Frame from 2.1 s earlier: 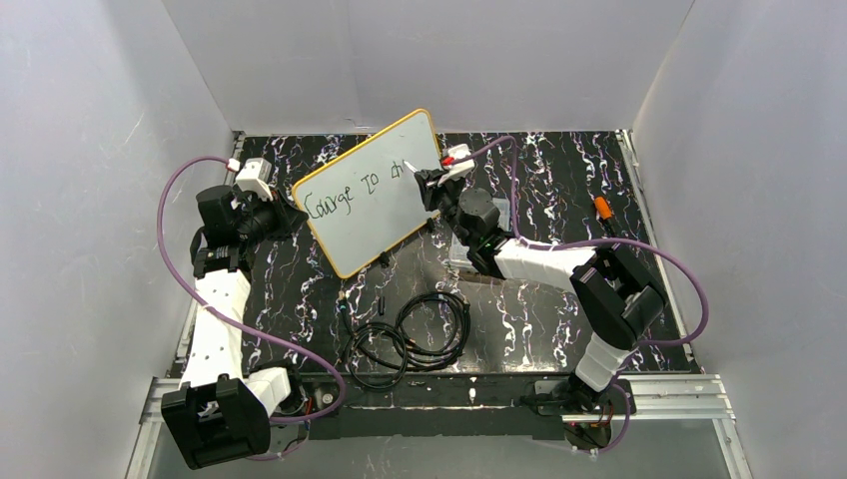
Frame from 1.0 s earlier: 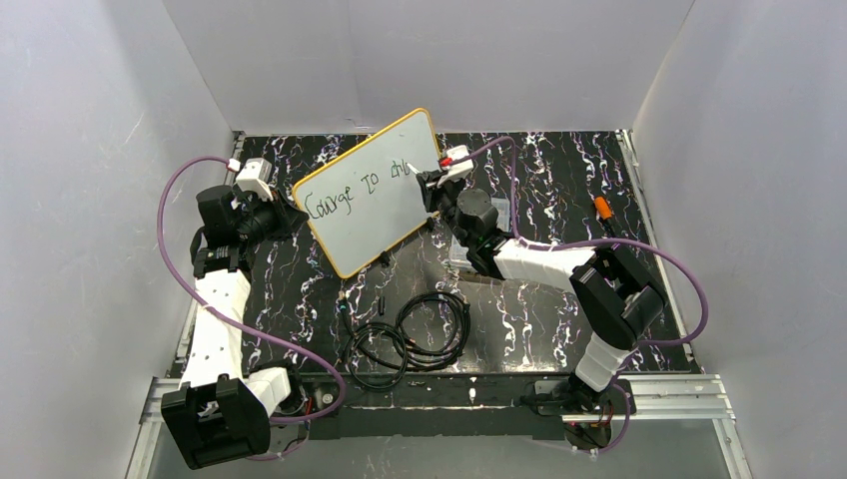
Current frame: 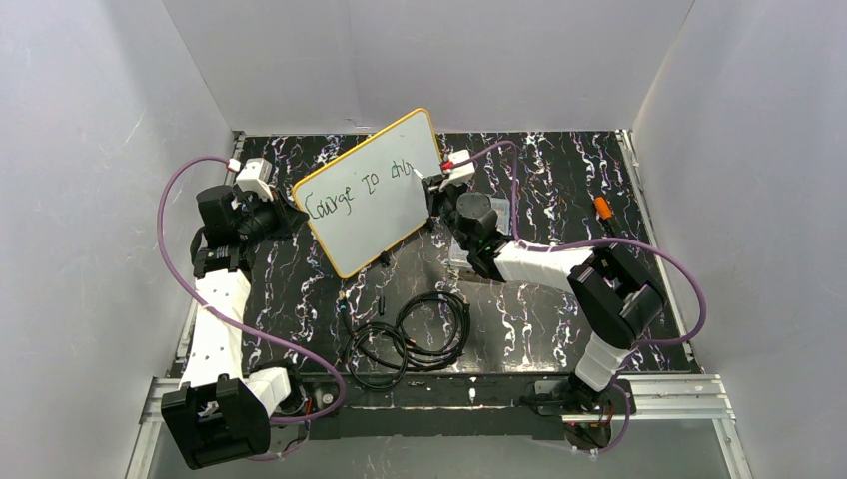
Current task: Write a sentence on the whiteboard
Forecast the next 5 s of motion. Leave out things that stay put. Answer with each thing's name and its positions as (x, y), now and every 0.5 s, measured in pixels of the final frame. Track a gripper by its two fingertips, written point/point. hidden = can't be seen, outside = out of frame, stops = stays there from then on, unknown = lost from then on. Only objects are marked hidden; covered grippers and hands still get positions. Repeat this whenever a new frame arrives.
white marker pen: (429, 184) (434, 181) (434, 173) (429, 172) (430, 179) (430, 177) (430, 169) (432, 170) (436, 174) (439, 173) (438, 163)
robot's right gripper: (426, 177)/(428, 176) (432, 174)/(434, 173) (431, 167)/(433, 167) (426, 165)/(428, 164) (427, 174)/(429, 173) (427, 169)/(429, 168) (428, 163)/(430, 162) (429, 165)/(431, 165) (432, 172)/(434, 172) (437, 166)/(439, 165) (434, 154)/(436, 153)

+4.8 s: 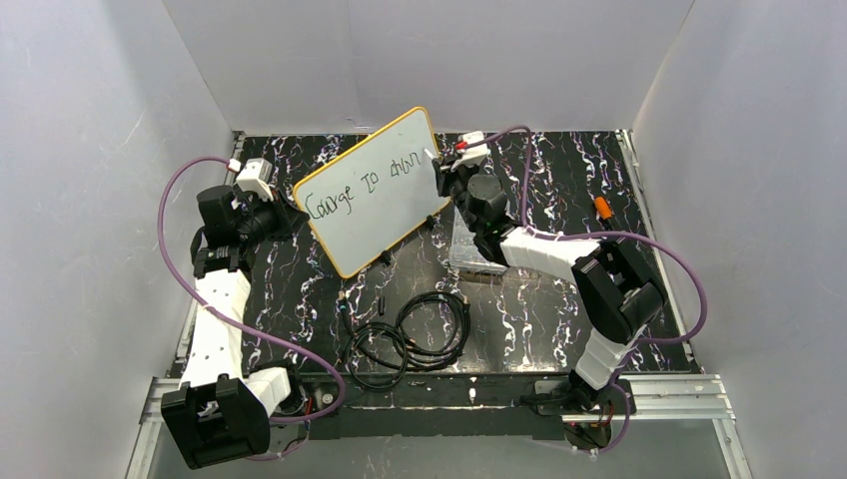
robot's right gripper: (436, 158)/(438, 157) (431, 156)/(433, 155) (434, 165)/(437, 165) (433, 153)/(435, 153) (433, 157)/(436, 156) (437, 176)/(439, 176) (435, 169)/(437, 168) (439, 154)/(441, 154) stops

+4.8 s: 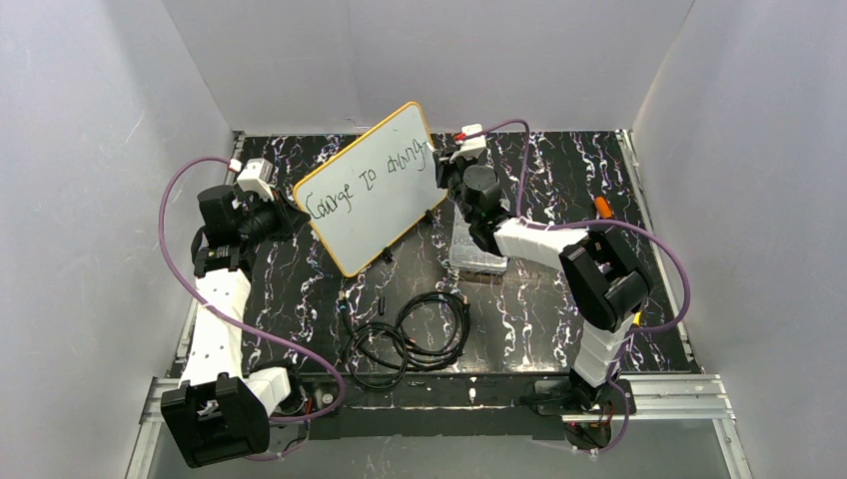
white marker pen: (439, 157) (438, 161) (439, 167) (442, 170) (446, 172) (418, 204) (379, 246) (367, 252) (365, 246) stops
robot's right gripper: (436, 151)/(438, 151) (434, 152)/(436, 151) (435, 160)/(437, 160) (439, 159)/(441, 158) (441, 157)/(444, 157) (425, 180)/(427, 179) (366, 251)/(367, 250) (357, 248)/(359, 246) (359, 241)/(361, 240) stops

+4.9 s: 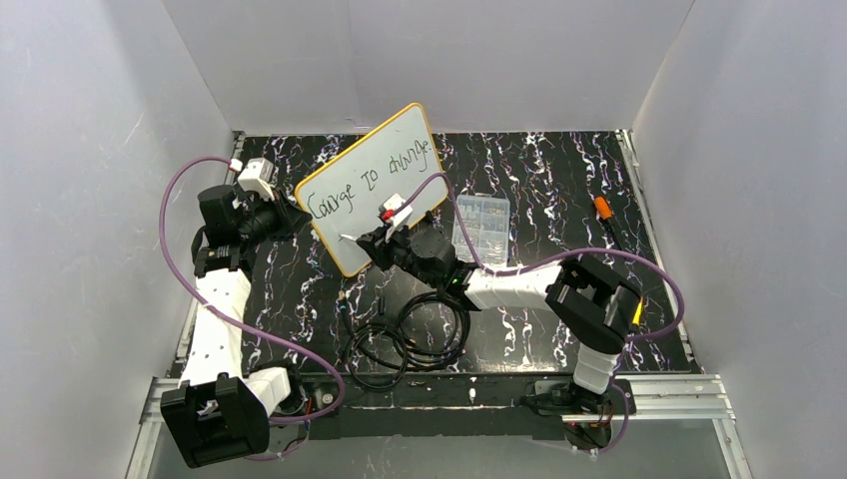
white marker pen: (365, 242) (365, 242) (371, 250) (373, 250) (367, 233) (368, 239) (376, 247) (376, 246) (379, 247) stops
robot's right gripper: (358, 238)/(360, 236) (357, 238)/(359, 236) (364, 247)/(365, 246) (367, 245)/(368, 244) (359, 229)/(361, 228) (363, 235)/(365, 233) (370, 242)/(371, 241) (370, 240)/(371, 239) (372, 235)/(374, 234) (374, 237)/(376, 236) (379, 242)/(381, 240)

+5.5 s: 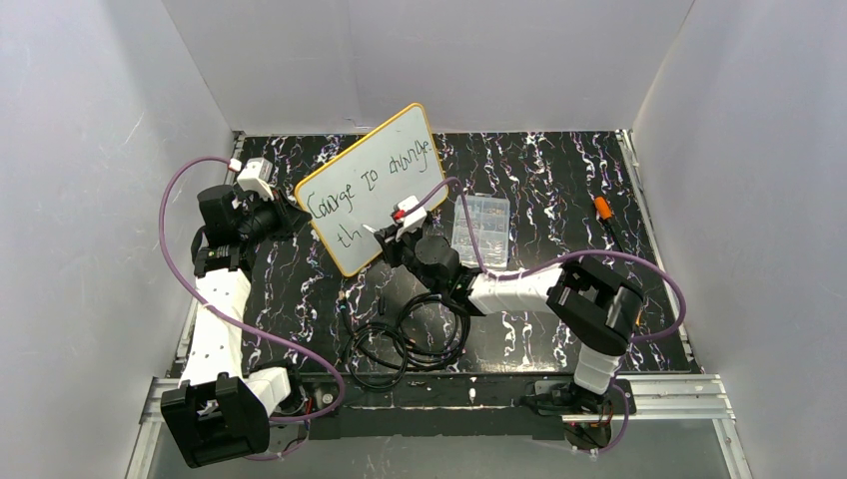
white marker pen: (383, 237) (384, 241) (385, 244) (385, 231) (381, 230) (379, 230) (386, 232) (394, 224) (388, 229) stops
robot's right gripper: (377, 231)/(378, 230) (376, 231)/(378, 229) (381, 238)/(383, 237) (379, 226)/(381, 225) (374, 225)/(376, 224) (373, 224)/(375, 222) (378, 228)/(379, 226) (391, 215)/(393, 214) (382, 225)/(384, 224) stops

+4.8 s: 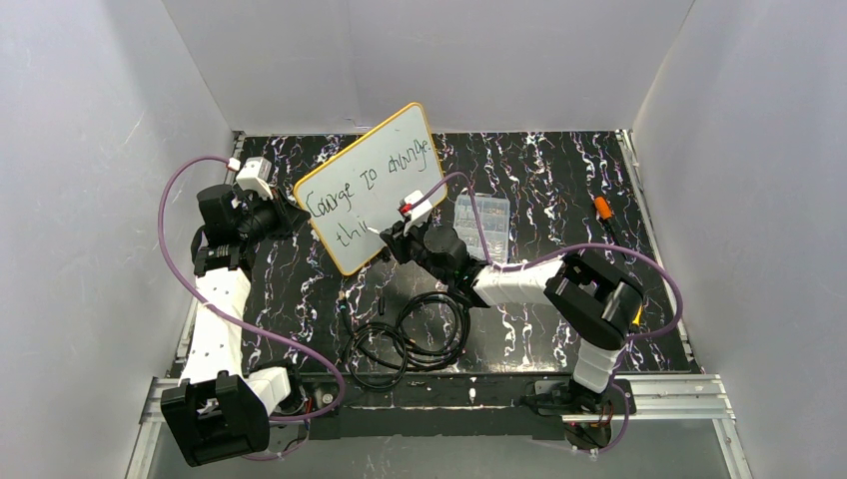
robot's right gripper: (383, 230)/(385, 229) (383, 229)/(385, 228) (385, 223)/(387, 222) (387, 224)/(389, 222) (393, 229)/(395, 228) (396, 219)/(397, 218) (393, 218)/(395, 217) (393, 227)/(394, 226) (396, 221)/(398, 220) (394, 219)/(396, 218) (395, 227)/(397, 226)

